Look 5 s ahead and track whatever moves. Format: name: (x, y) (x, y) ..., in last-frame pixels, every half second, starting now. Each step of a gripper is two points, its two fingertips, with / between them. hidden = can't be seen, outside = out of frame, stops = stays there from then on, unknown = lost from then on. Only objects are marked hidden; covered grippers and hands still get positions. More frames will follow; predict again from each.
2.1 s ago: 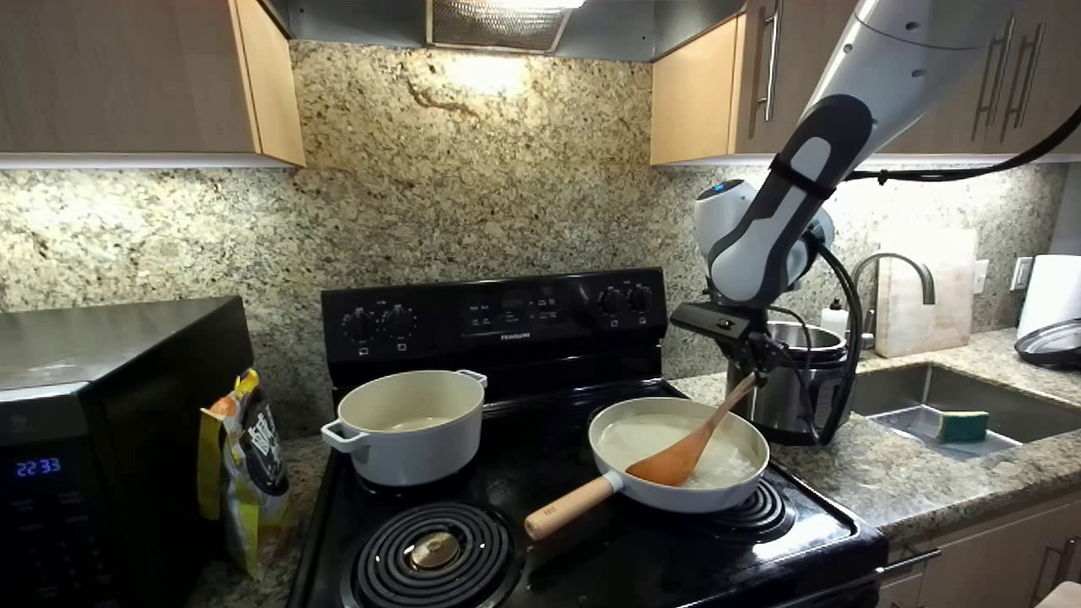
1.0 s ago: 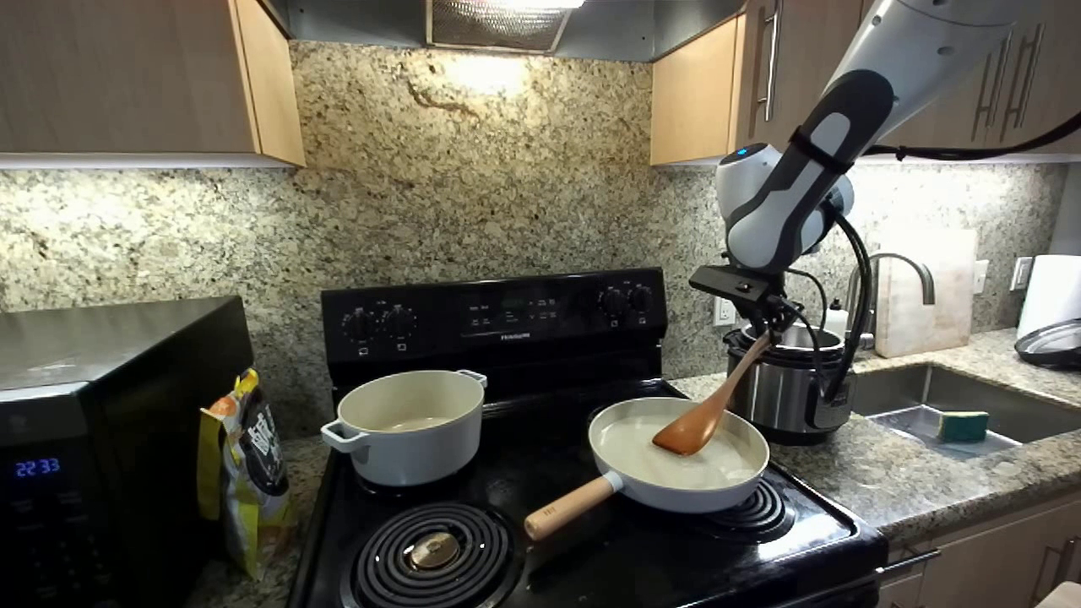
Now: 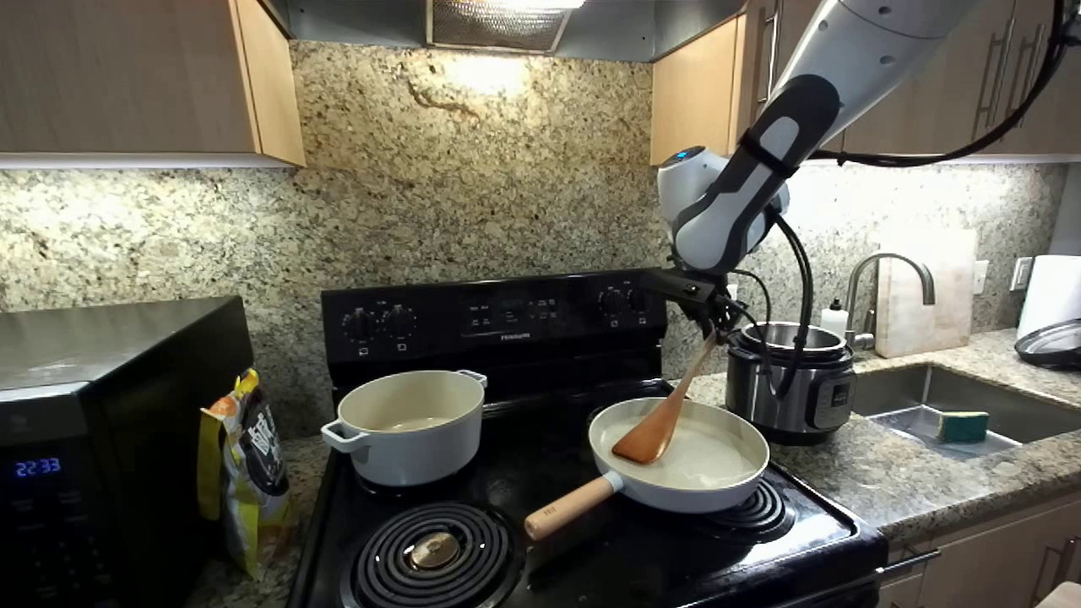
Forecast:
wooden spatula: (662, 415) (670, 428) (680, 438) (699, 428) (718, 419) (720, 403) (697, 399) (680, 413) (688, 424) (697, 436) (709, 444)
gripper: (722, 343)/(710, 339) (721, 356)/(709, 352) (745, 377)/(733, 373) (780, 377)/(767, 373) (803, 359)/(790, 355) (786, 335)/(775, 330) (759, 327)/(748, 323) (736, 341)/(725, 337) (725, 354)/(714, 350) (743, 382)/(731, 379) (783, 383)/(770, 379)

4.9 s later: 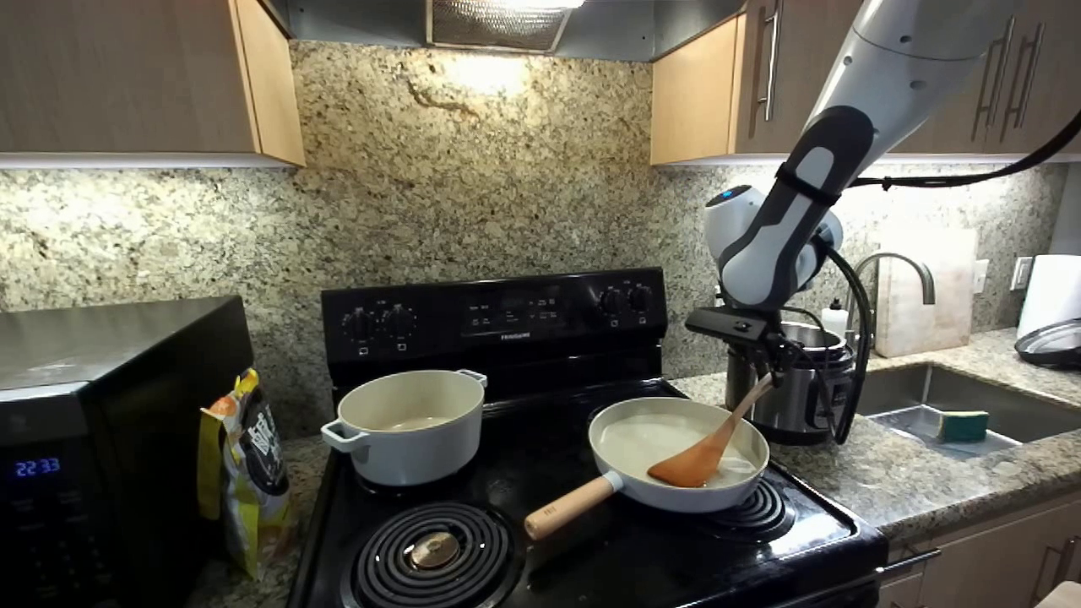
wooden spatula: (704, 446) (731, 431) (725, 414) (708, 399) (682, 402) (665, 413) (658, 426) (674, 434) (694, 441) (720, 431) (715, 411)
gripper: (777, 385)/(764, 381) (807, 371)/(795, 367) (798, 349)/(787, 345) (773, 332)/(762, 329) (741, 330)/(730, 327) (724, 343)/(713, 341) (720, 358)/(710, 355) (735, 382)/(724, 379) (771, 381)/(759, 378) (797, 368)/(785, 364) (793, 348)/(782, 344)

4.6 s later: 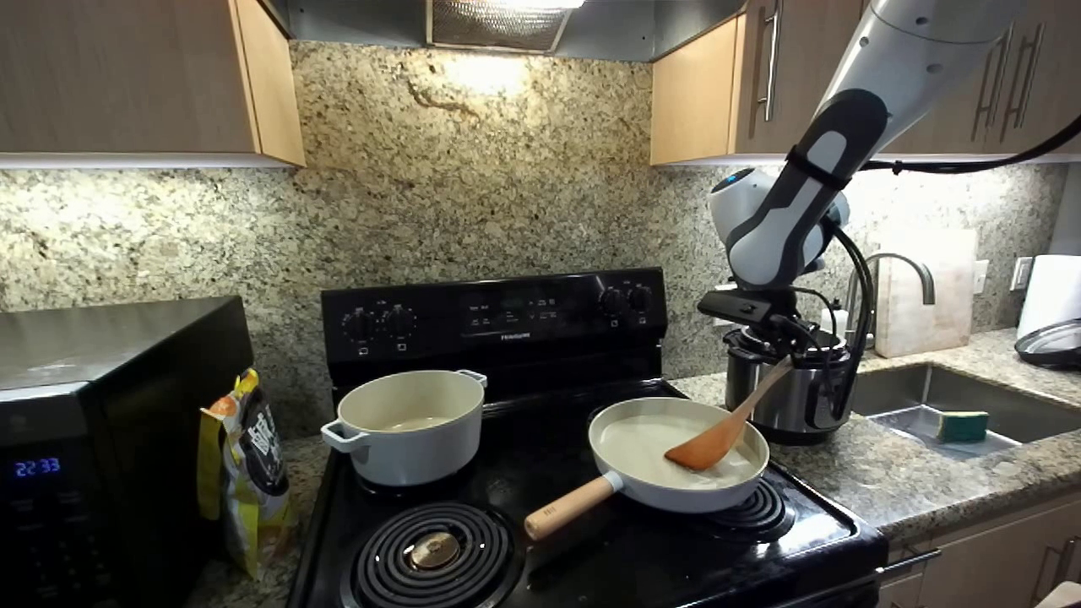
wooden spatula: (725, 429) (713, 407) (697, 398) (675, 408) (659, 420) (660, 435) (678, 443) (704, 444) (717, 428) (728, 411) (715, 398)
gripper: (799, 366)/(787, 362) (790, 342)/(779, 339) (764, 328)/(753, 325) (736, 335)/(726, 332) (720, 349)/(709, 346) (722, 367)/(710, 364) (749, 384)/(737, 381) (782, 377)/(770, 373) (806, 370)/(794, 366) (804, 347)/(792, 344) (788, 331)/(777, 328)

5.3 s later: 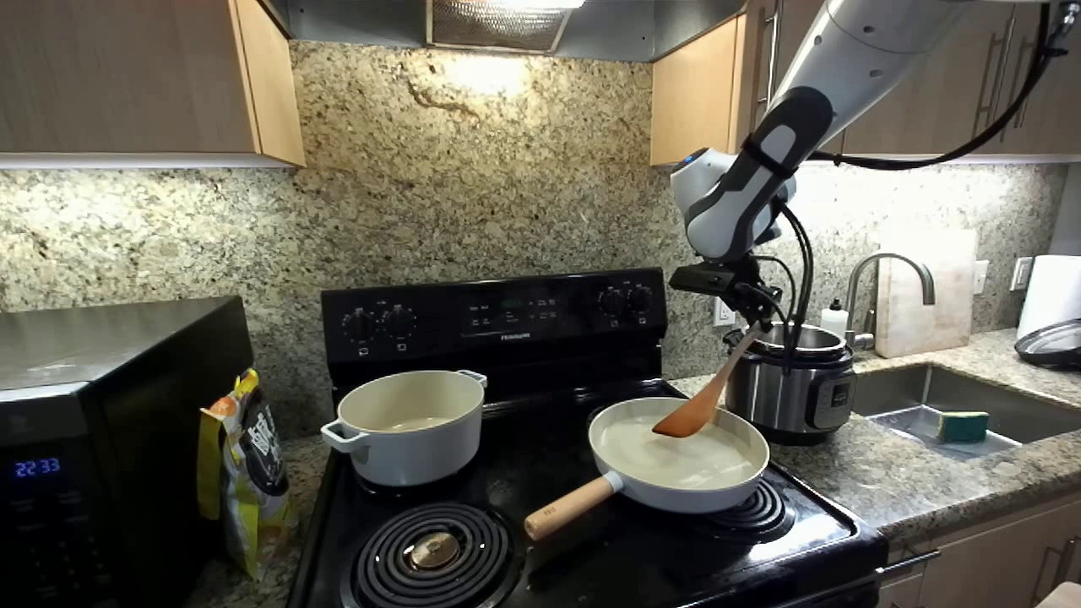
wooden spatula: (703, 397) (677, 410) (652, 427) (668, 443) (703, 448) (724, 431) (745, 414) (729, 400) (699, 404) (675, 420) (655, 435)
gripper: (768, 329)/(758, 327) (738, 338)/(727, 336) (712, 355)/(701, 354) (731, 382)/(719, 380) (774, 385)/(763, 384) (810, 369)/(798, 367) (814, 342)/(802, 341) (792, 323)/(781, 323) (755, 326)/(744, 326) (723, 344)/(713, 344) (709, 364)/(698, 364)

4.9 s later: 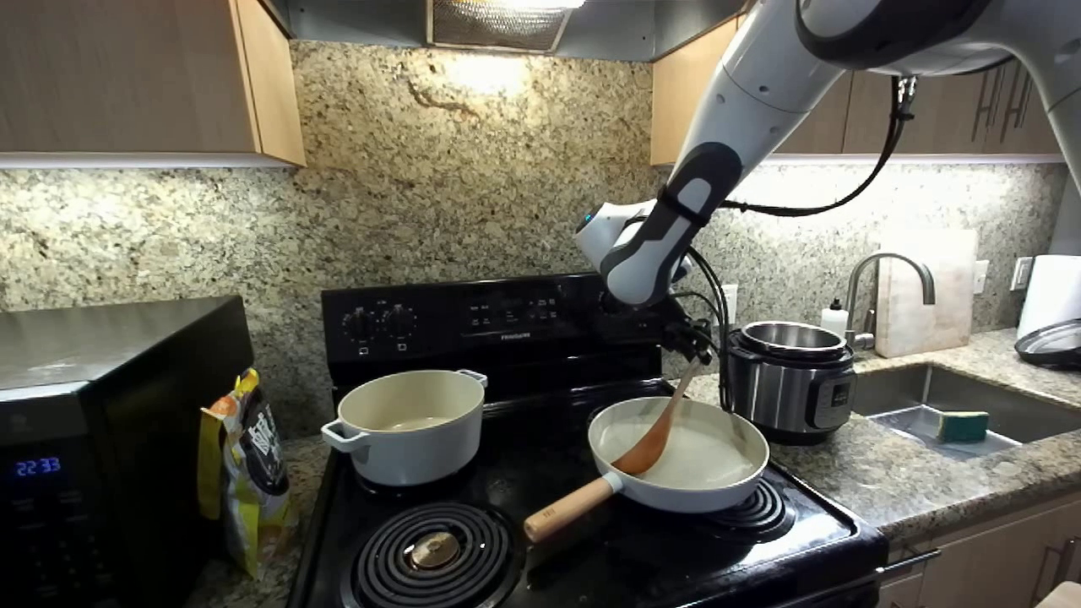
wooden spatula: (654, 434) (665, 445) (675, 454) (677, 454) stops
gripper: (708, 361)/(697, 361) (731, 387)/(720, 386) (747, 410)/(735, 407) (756, 410)/(744, 406) (762, 390)/(734, 381) (759, 377)/(714, 363) (758, 388)/(705, 372) (760, 357)/(703, 354) (795, 267)/(743, 272) (773, 267)/(737, 273) (760, 285)/(724, 292)

